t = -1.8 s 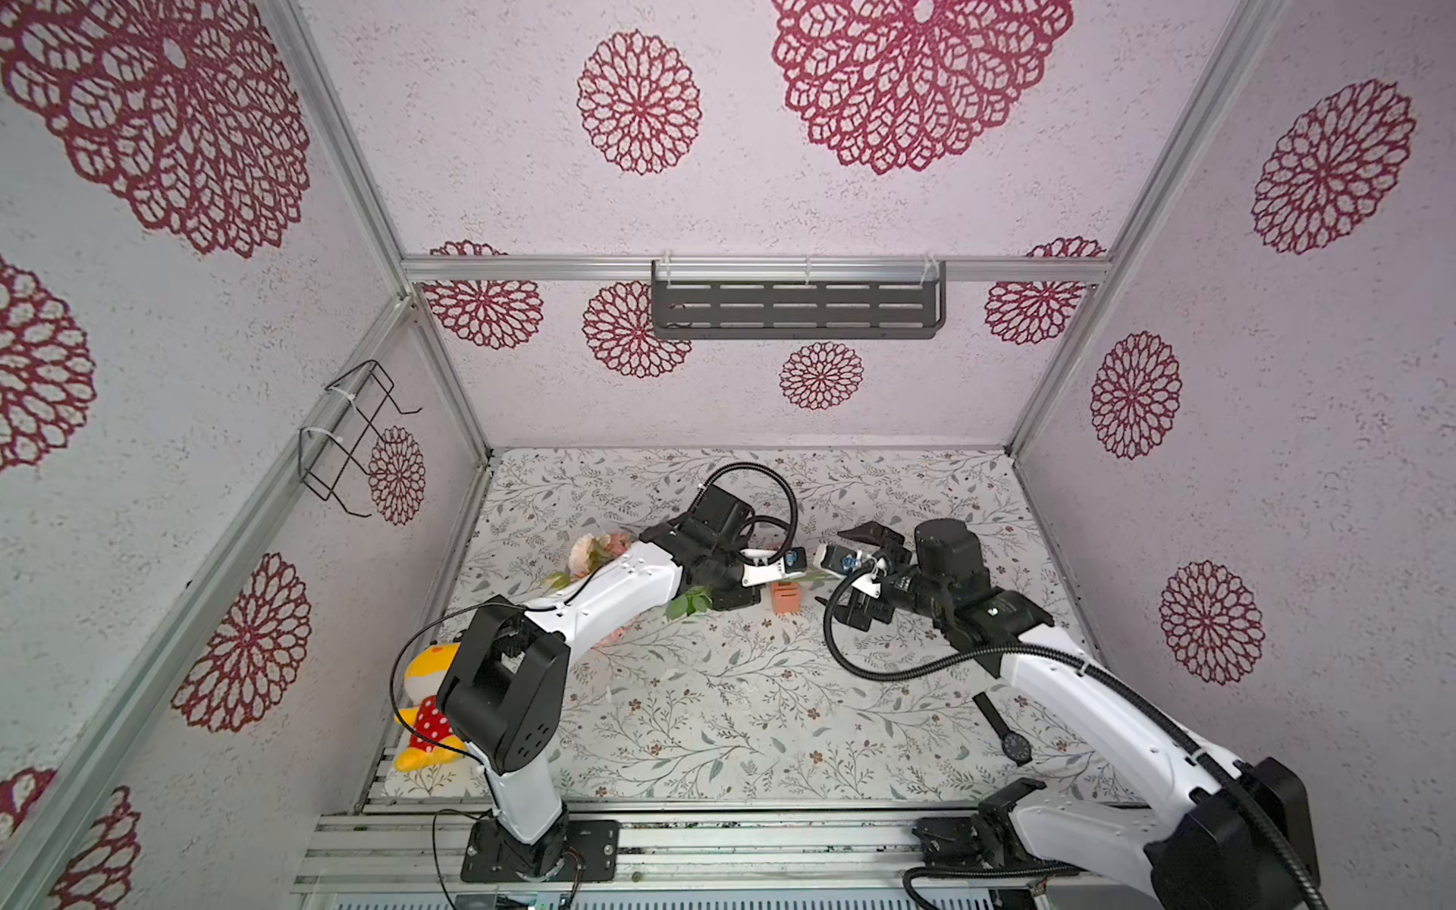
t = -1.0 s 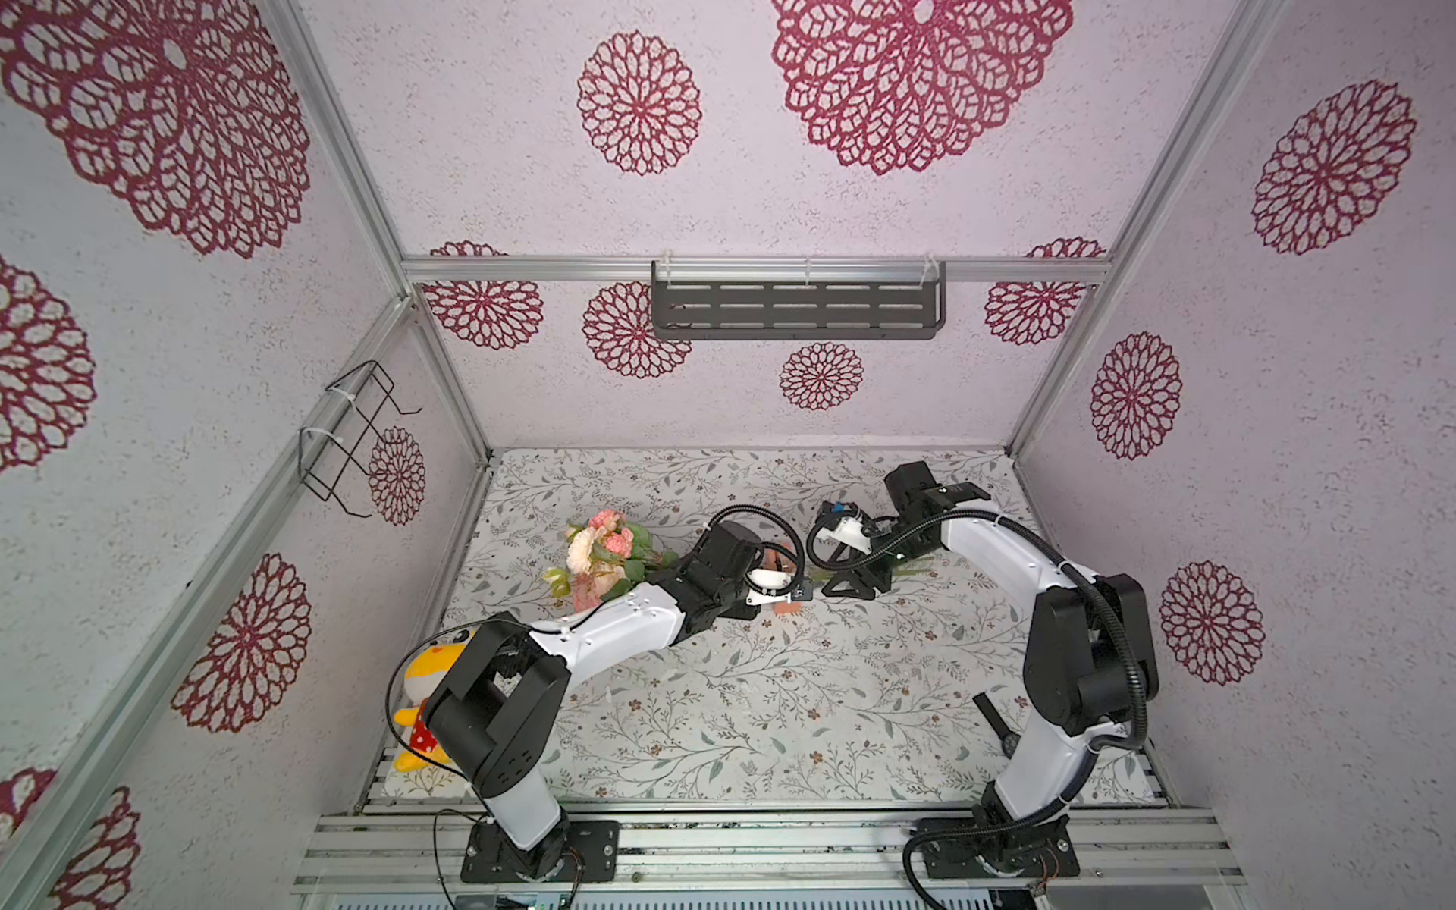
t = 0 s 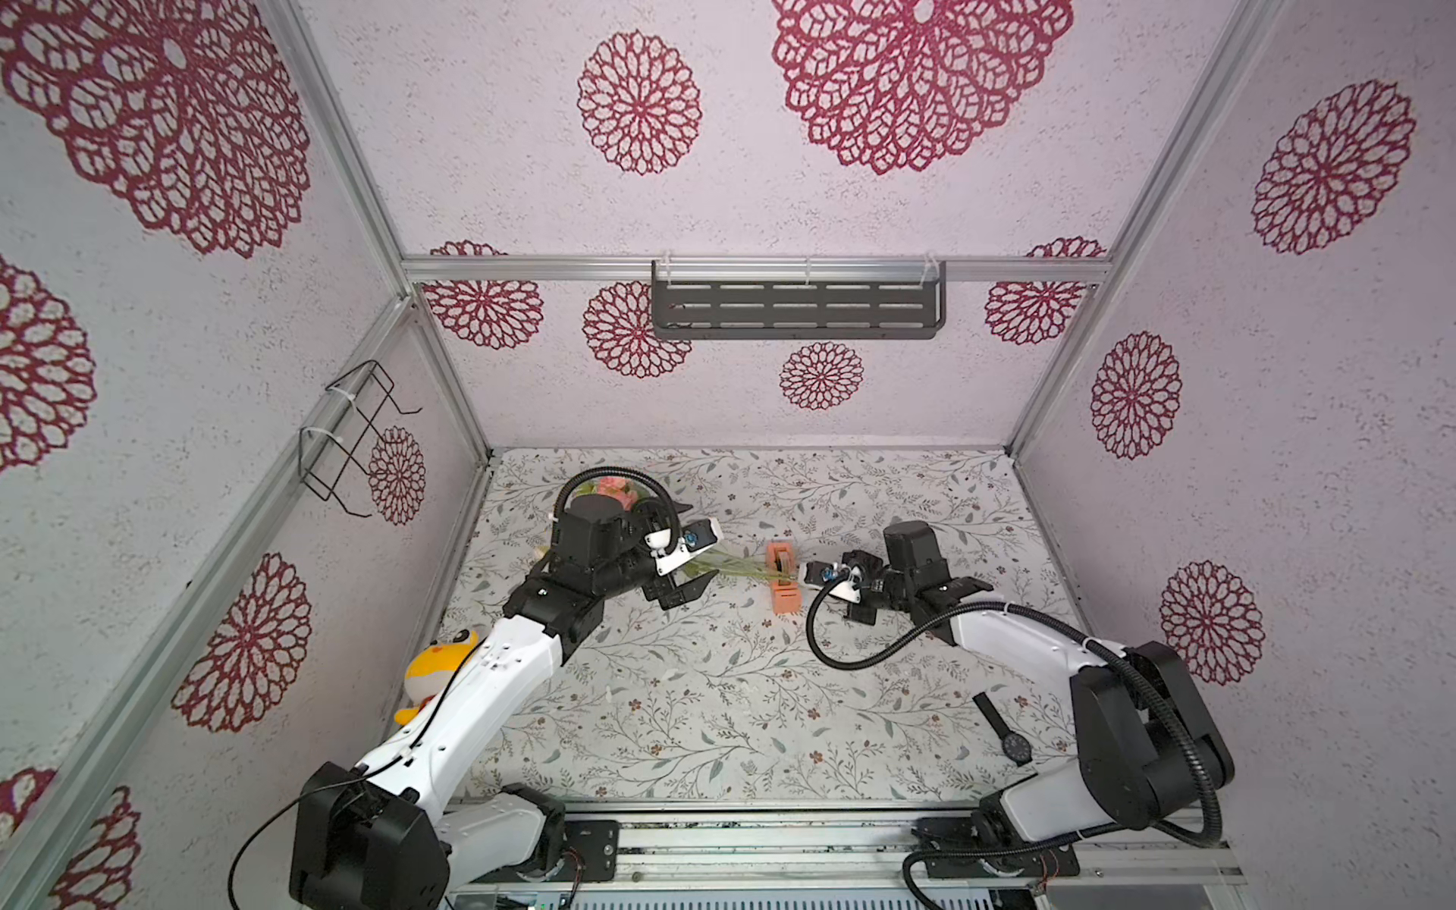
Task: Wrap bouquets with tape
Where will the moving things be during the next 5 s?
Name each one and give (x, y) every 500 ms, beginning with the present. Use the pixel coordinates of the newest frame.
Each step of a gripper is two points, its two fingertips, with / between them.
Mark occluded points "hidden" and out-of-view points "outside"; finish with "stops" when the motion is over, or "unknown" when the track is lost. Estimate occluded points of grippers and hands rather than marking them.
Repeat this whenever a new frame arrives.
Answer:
pink flower bouquet: (696, 560) (694, 575) (694, 574) (687, 586) (687, 588) (688, 587) (696, 582) (719, 569) (707, 596) (705, 598) (705, 614)
robot's left gripper: (690, 509)/(716, 571) (743, 550)/(750, 607) (745, 561)/(749, 603) (736, 585)/(737, 588) (747, 569)/(747, 573) (753, 580)/(753, 584) (758, 569)/(758, 573) (738, 533)/(752, 590) (718, 526)/(738, 588) (746, 576)/(749, 627) (746, 614)/(746, 619)
robot's right gripper: (814, 586)/(815, 583) (811, 570)/(812, 568) (814, 561)/(815, 559) (814, 569)/(831, 530) (835, 551)/(874, 507) (817, 560)/(830, 538) (815, 600)/(815, 589) (819, 586)/(819, 583) (811, 601)/(811, 598) (804, 593)/(804, 591) (811, 604)/(811, 601)

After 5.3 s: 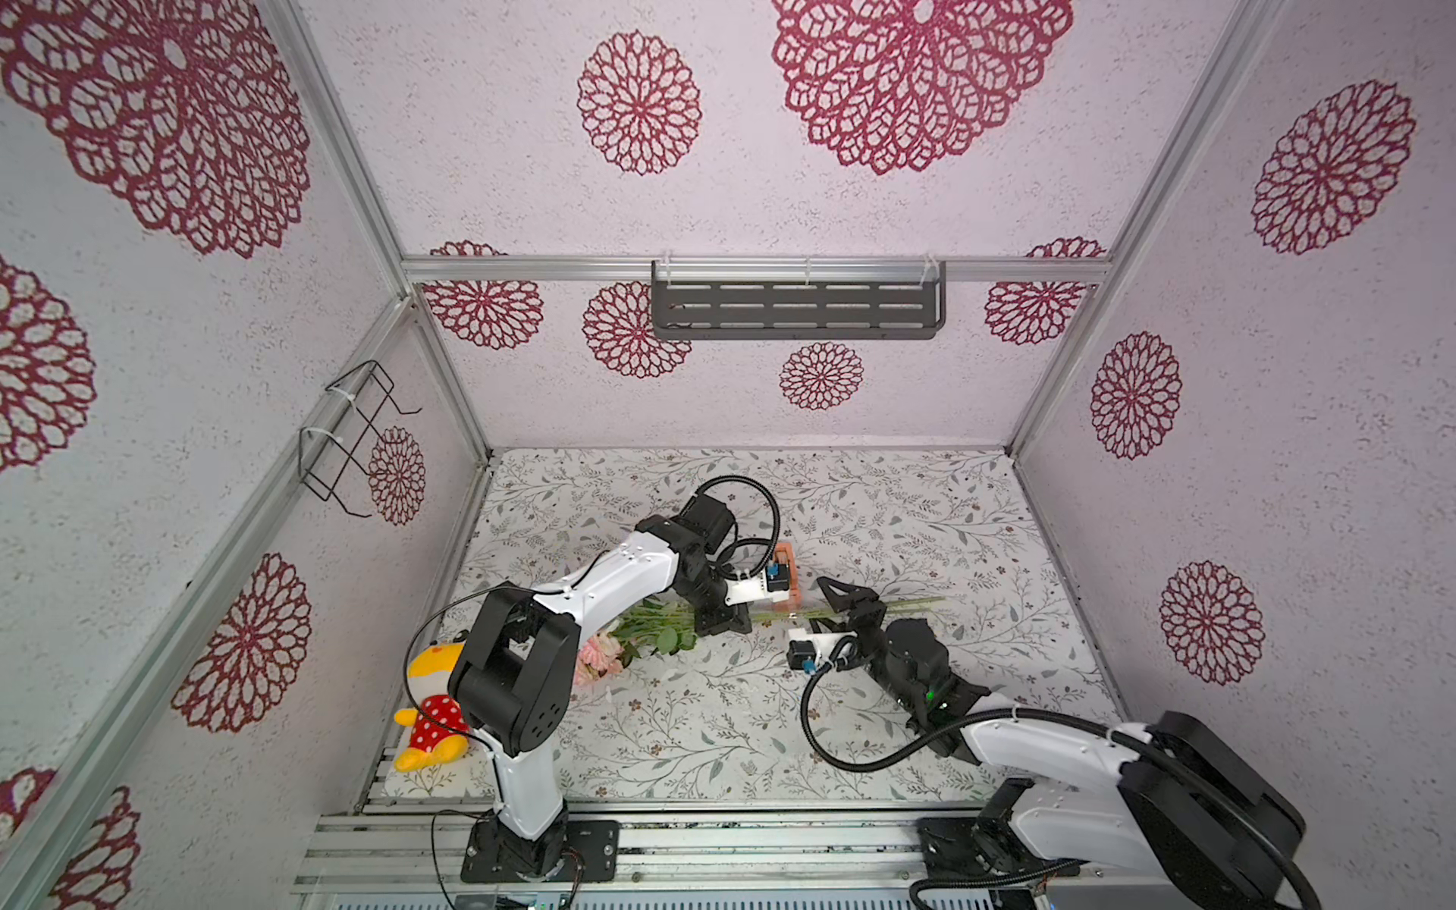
pink flower bouquet: (705, 623) (706, 637) (707, 650) (708, 657) (710, 660) (710, 661) (710, 664) stops
robot's left gripper: (748, 628)/(748, 632) (756, 651)/(756, 654) (755, 659)/(756, 662) (753, 667)/(754, 670) (754, 667)/(755, 671) (756, 667)/(757, 671) (756, 669)/(758, 676) (750, 628)/(767, 677) (721, 483)/(766, 507) (732, 515)/(773, 538) (734, 513)/(775, 536)
robot's right gripper: (812, 613)/(821, 579) (808, 638)/(838, 588) (815, 602)/(850, 587) (798, 603)/(830, 599) (792, 605)/(822, 605) (795, 608)/(827, 610) (796, 608)/(828, 611) (808, 598)/(845, 601) (791, 615)/(817, 618) (784, 611)/(801, 612) (787, 615)/(790, 615)

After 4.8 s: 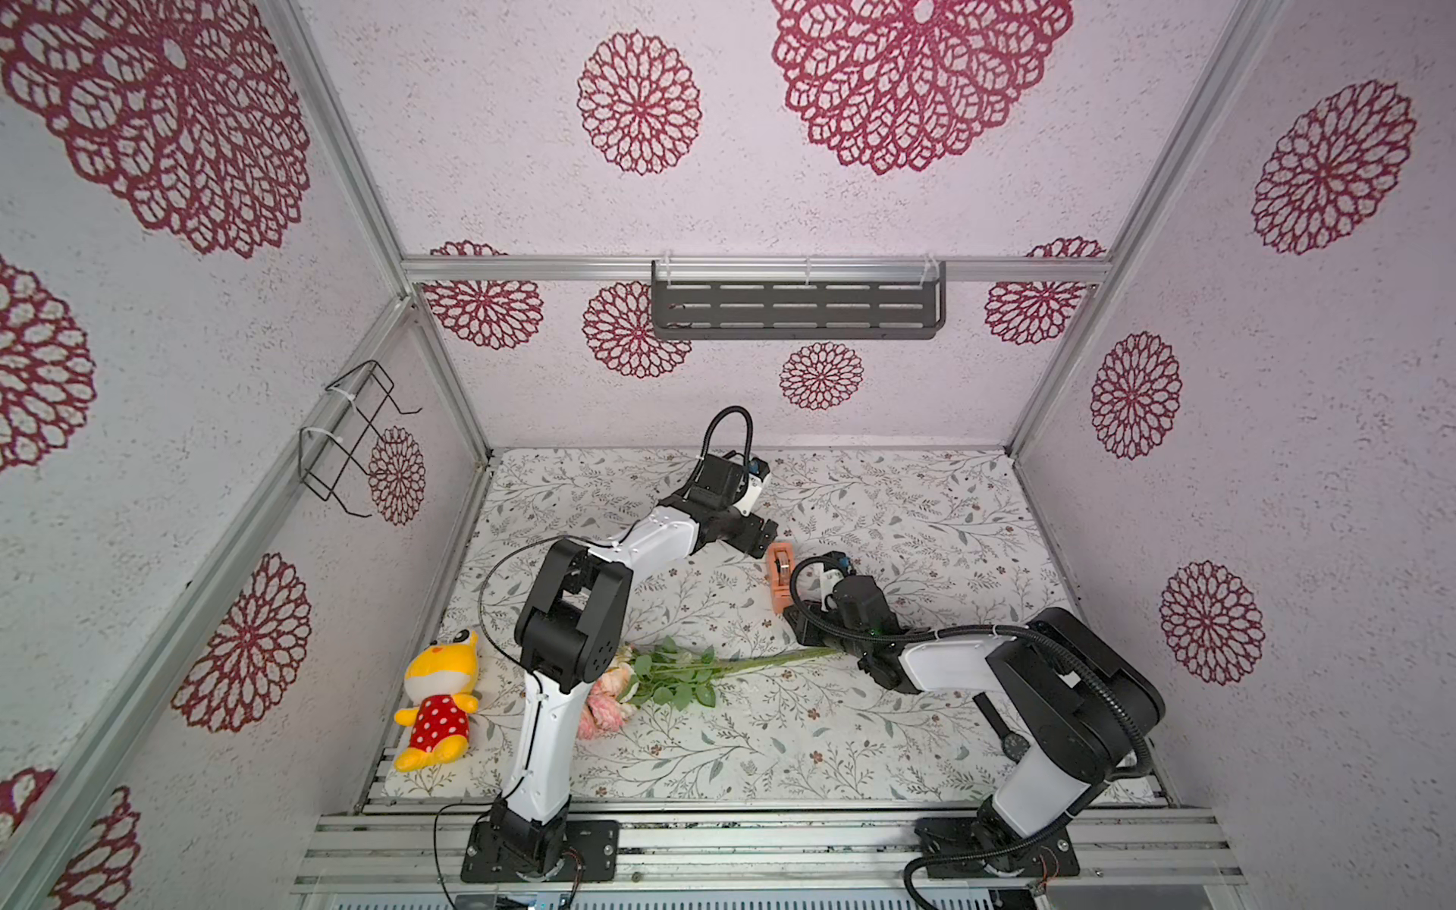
pink flower bouquet: (701, 669) (701, 669) (702, 675) (702, 684) (697, 680) (700, 680) (703, 677) (701, 662) (694, 628) (685, 607) (694, 609)
robot's left gripper: (734, 513)/(774, 535) (739, 507)/(779, 531) (743, 511)/(783, 536) (743, 513)/(782, 540) (692, 491)/(738, 526) (742, 608)/(765, 659) (760, 624)/(771, 650) (755, 637)/(756, 641) (755, 615)/(756, 620) (744, 590)/(745, 595) (757, 596)/(759, 601)
robot's right gripper: (785, 611)/(793, 612) (784, 615)/(786, 615) (784, 617)/(786, 617) (779, 623)/(792, 625) (782, 603)/(807, 602) (869, 596)/(902, 602) (878, 598)/(914, 602) (861, 601)/(896, 594) (826, 620)/(849, 586) (825, 653)/(846, 614) (793, 643)/(807, 619)

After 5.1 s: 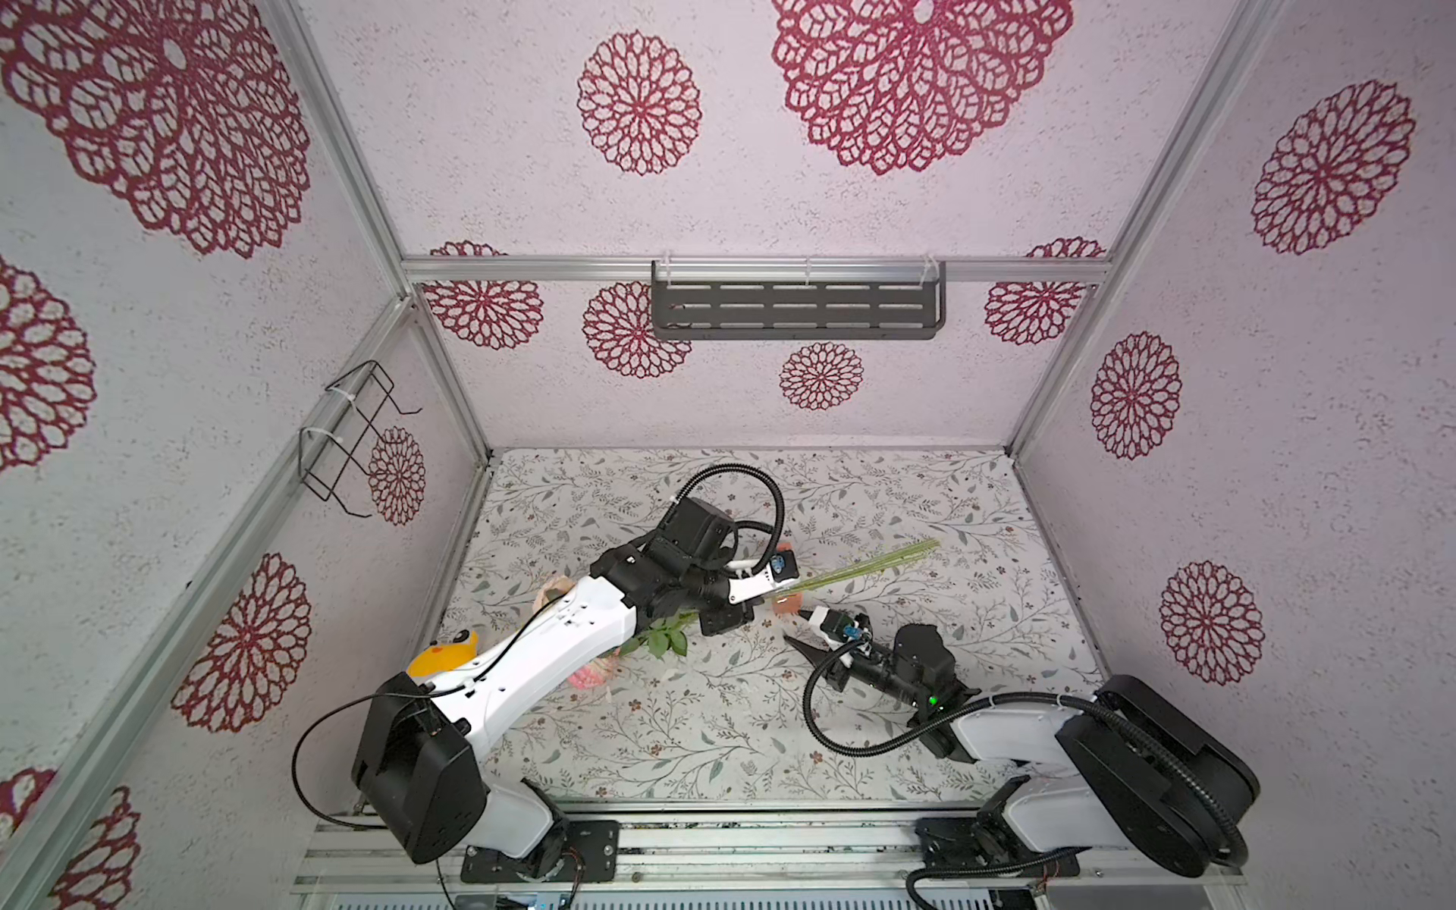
robot's right gripper: (785, 637)/(797, 613) (765, 648)/(772, 623) (766, 627)/(775, 601) (768, 611)/(778, 578) (780, 631)/(781, 602) (784, 637)/(782, 601) (781, 643)/(778, 610) (808, 624)/(811, 585) (785, 647)/(781, 611) (777, 629)/(776, 613) (788, 653)/(784, 616)

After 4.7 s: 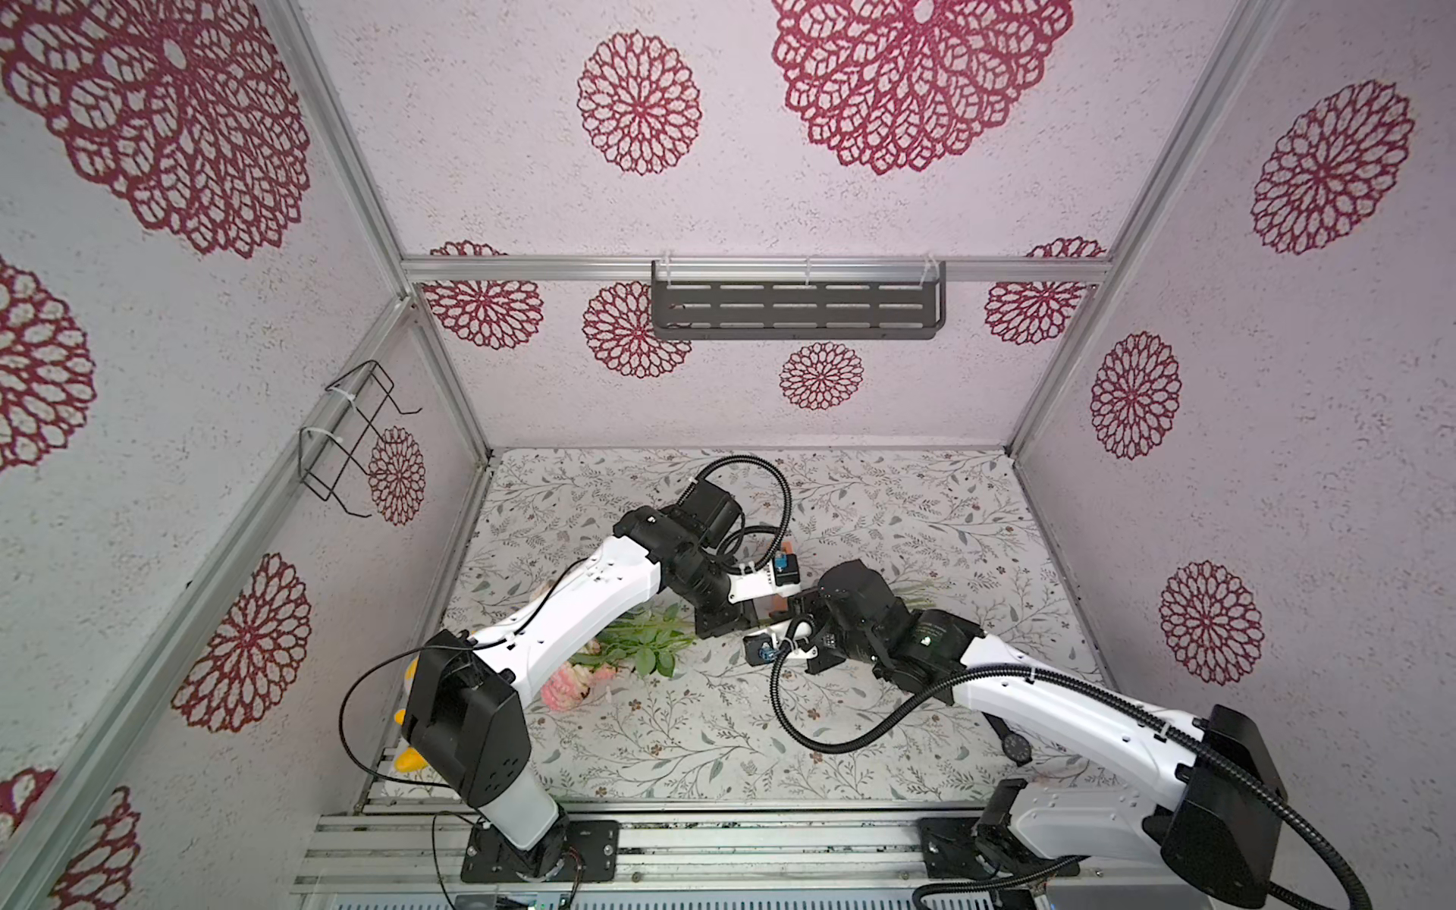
robot's right gripper: (774, 622)/(773, 618) (802, 667)/(802, 617) (789, 633)/(793, 606) (785, 631)/(787, 615) (781, 625)/(784, 601) (794, 647)/(790, 609) (784, 624)/(785, 602) (782, 629)/(782, 613) (776, 625)/(775, 620) (794, 628)/(797, 591) (804, 627)/(810, 587)

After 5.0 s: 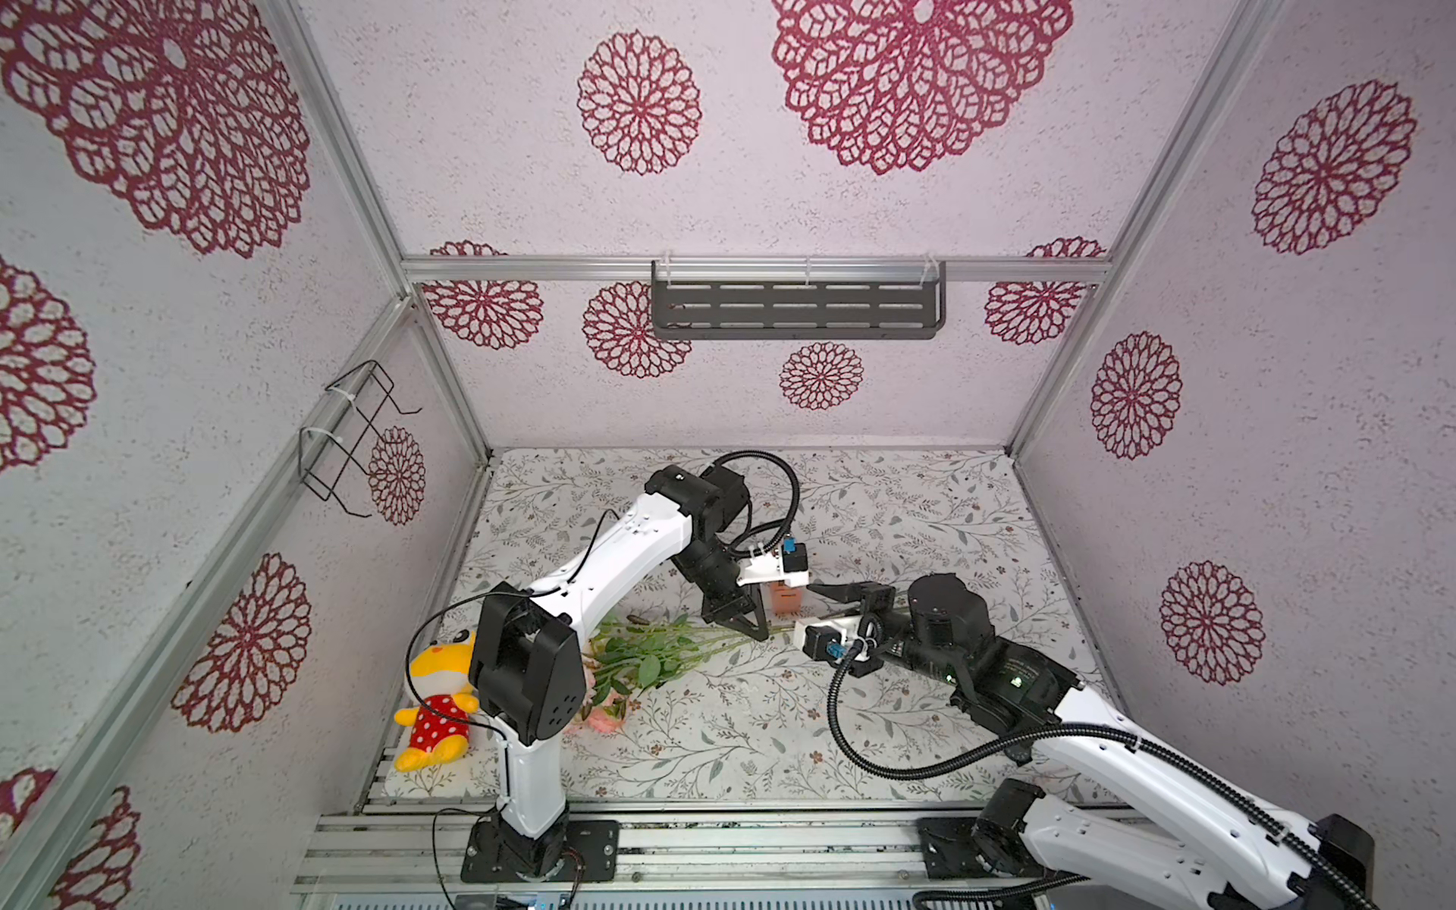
robot's left gripper: (764, 636)/(764, 639) (763, 637)/(763, 640) (762, 638)/(763, 641) (761, 637)/(762, 641) (760, 638)/(760, 641) (758, 633)/(759, 636) (759, 632)/(759, 635) (752, 596)/(761, 634) (631, 510)/(679, 541) (522, 527)/(587, 530) (501, 575)/(556, 563)
robot's right gripper: (804, 627)/(810, 587) (801, 672)/(796, 640) (784, 651)/(779, 621) (788, 636)/(785, 619) (786, 629)/(785, 625) (799, 650)/(796, 608) (776, 624)/(776, 620) (784, 643)/(784, 639) (780, 682)/(777, 655) (806, 593)/(842, 540) (931, 578)/(991, 582)

